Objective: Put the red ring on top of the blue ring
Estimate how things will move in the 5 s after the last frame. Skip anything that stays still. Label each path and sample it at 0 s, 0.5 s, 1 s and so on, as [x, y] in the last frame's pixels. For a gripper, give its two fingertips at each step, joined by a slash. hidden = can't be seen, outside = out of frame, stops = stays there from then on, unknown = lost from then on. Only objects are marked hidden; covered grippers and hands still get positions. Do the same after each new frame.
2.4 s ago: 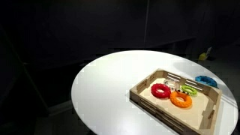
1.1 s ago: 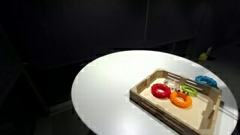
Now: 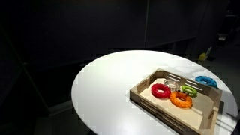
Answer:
gripper: [229, 43]/[221, 47] [228, 43]/[220, 47] [209, 48]/[202, 53] [199, 62]/[194, 70] [192, 69]/[189, 78] [190, 69]/[186, 78] [177, 74]/[173, 84] [171, 83]/[168, 95] [165, 86]/[161, 98] [161, 90]/[157, 101] [158, 95]/[156, 100]

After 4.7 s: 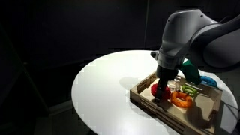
red ring: [161, 91] [159, 87] [158, 79] [163, 68] [176, 59] [191, 60] [205, 65] [210, 71] [210, 76] [210, 78] [210, 78]
gripper: [160, 92]/[157, 101] [157, 94]/[156, 98] [154, 84]/[152, 87] [161, 71]/[159, 74] [174, 62]/[173, 64] [189, 63]/[187, 65] [204, 68]/[202, 70] [208, 74]/[206, 76] [208, 78]/[206, 80] [210, 77]/[205, 82] [210, 72]/[205, 78]

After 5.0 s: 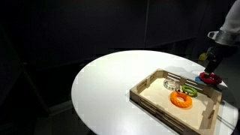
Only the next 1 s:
gripper: [210, 72]/[205, 78] [216, 66]/[211, 71] [225, 53]/[221, 57]

